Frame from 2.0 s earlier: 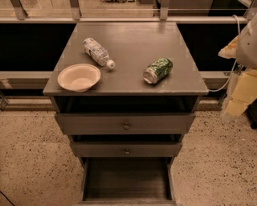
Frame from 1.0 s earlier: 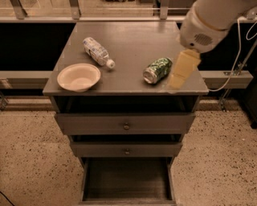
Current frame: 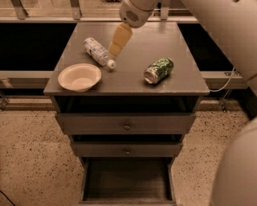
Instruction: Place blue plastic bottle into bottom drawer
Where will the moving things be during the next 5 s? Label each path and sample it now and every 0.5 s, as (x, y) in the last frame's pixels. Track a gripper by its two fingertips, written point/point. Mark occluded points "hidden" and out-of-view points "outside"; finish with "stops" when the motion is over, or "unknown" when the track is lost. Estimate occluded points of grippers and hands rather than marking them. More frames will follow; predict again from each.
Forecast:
clear plastic bottle with blue and white label: (98, 53) (98, 53) (98, 53) (98, 53) (98, 53) (95, 53) (92, 52) (91, 47) (96, 35) (101, 23) (116, 18)
robot gripper with yellow fingers: (110, 58)/(125, 24) (99, 57)/(116, 29) (87, 56)/(108, 33) (84, 59)/(105, 38) (80, 62)/(103, 42) (82, 62)/(99, 45) (83, 63)/(96, 49) (86, 59)/(96, 45) (93, 49)/(103, 32) (101, 39)/(110, 20) (117, 36)/(126, 11)

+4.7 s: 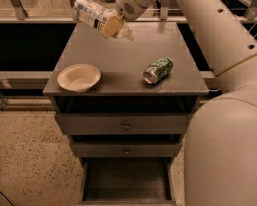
clear plastic bottle with blue and white label: (103, 19) (122, 17) (131, 27) (155, 70) (173, 106) (167, 113) (155, 127) (145, 138) (146, 139) (143, 149) (140, 159)
robot gripper with yellow fingers: (103, 36)/(112, 15) (124, 35)/(133, 8) (135, 49)/(141, 12) (157, 90)/(161, 56) (175, 124)/(179, 94) (168, 131)/(171, 102) (156, 143)/(160, 117) (146, 153)/(151, 130) (146, 153)/(151, 130) (144, 163)/(148, 142) (141, 172)/(146, 153)

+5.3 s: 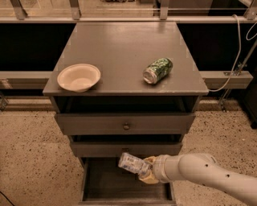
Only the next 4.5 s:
clear plastic bottle with blue and white label: (139, 166) (138, 169) (137, 171) (137, 174) (140, 178) (143, 182) (145, 181) (145, 177) (145, 177) (144, 180)
robot gripper with yellow fingers: (140, 179)/(144, 160) (139, 181)/(143, 163) (138, 183)/(143, 165) (138, 186)/(143, 168) (141, 189)/(146, 173) (144, 193)/(148, 177) (145, 191)/(149, 176) (145, 188)/(151, 174) (145, 187)/(151, 173) (143, 189)/(148, 172)

